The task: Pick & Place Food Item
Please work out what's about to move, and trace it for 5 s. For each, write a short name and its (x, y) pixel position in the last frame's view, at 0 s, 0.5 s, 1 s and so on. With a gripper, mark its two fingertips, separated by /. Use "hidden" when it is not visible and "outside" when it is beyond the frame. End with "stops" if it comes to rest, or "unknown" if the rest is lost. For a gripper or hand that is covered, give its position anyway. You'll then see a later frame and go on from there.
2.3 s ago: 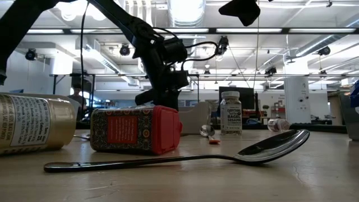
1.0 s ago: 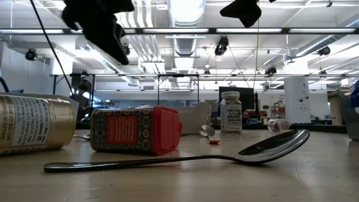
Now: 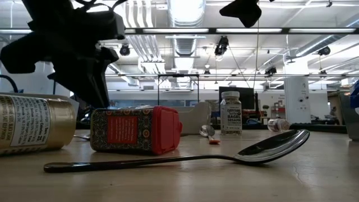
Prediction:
ramen noodle packet: hidden hidden hidden hidden hidden hidden hidden (145, 117) (153, 96) (153, 89) (153, 88)
robot's left gripper: (108, 107)/(102, 109) (113, 114)/(108, 118) (107, 108)/(104, 110) (103, 113)/(103, 114) (109, 114)/(111, 114) (111, 118)/(113, 118) (111, 131)/(111, 131) (118, 109)/(118, 109) (139, 68)/(139, 68) (143, 62)/(143, 62) (143, 62)/(143, 62)
robot's right gripper: outside/(221, 14) outside/(221, 14) outside/(221, 14) outside/(222, 15) outside/(222, 15) outside/(222, 15) outside/(222, 14) outside/(219, 9) outside/(207, 21) (188, 44)/(190, 55) (176, 61)/(179, 67)

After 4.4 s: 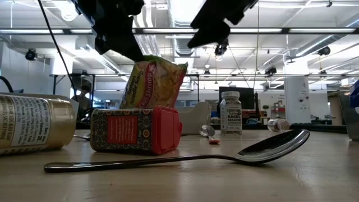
ramen noodle packet: (153, 89) (153, 88) (153, 83) (154, 79) (159, 78) (182, 71) (222, 57) (272, 45) (314, 40) (339, 34) (348, 34)
robot's left gripper: (143, 62)/(143, 62) (143, 63)/(143, 63) (144, 55)/(144, 55) (146, 52)/(146, 52) (145, 51)/(145, 51) (138, 37)/(140, 29) (134, 26)/(138, 18) (136, 28)/(141, 22) stops
robot's right gripper: (191, 31)/(189, 49) (176, 61)/(180, 67) (175, 61)/(177, 64) (175, 62)/(175, 62) (175, 62)/(175, 62) (183, 48)/(183, 48) (225, 23)/(225, 23) (268, 9)/(268, 9) (313, 10)/(313, 10) outside outside

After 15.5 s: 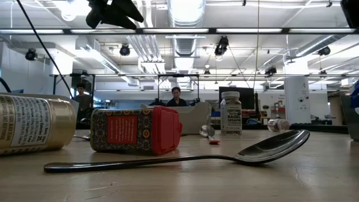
blue snack bag: (356, 97) (356, 97) (356, 97) (356, 97) (356, 97) (355, 99) (355, 102) (355, 105) (354, 108) (352, 95) (349, 73)
robot's right gripper: outside outside outside outside outside outside outside/(352, 90) outside outside outside outside

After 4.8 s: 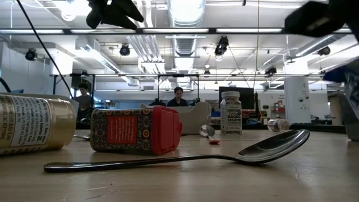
blue snack bag: (351, 88) (341, 57) (334, 25) (340, 7) (347, 3) hidden hidden hidden hidden hidden hidden

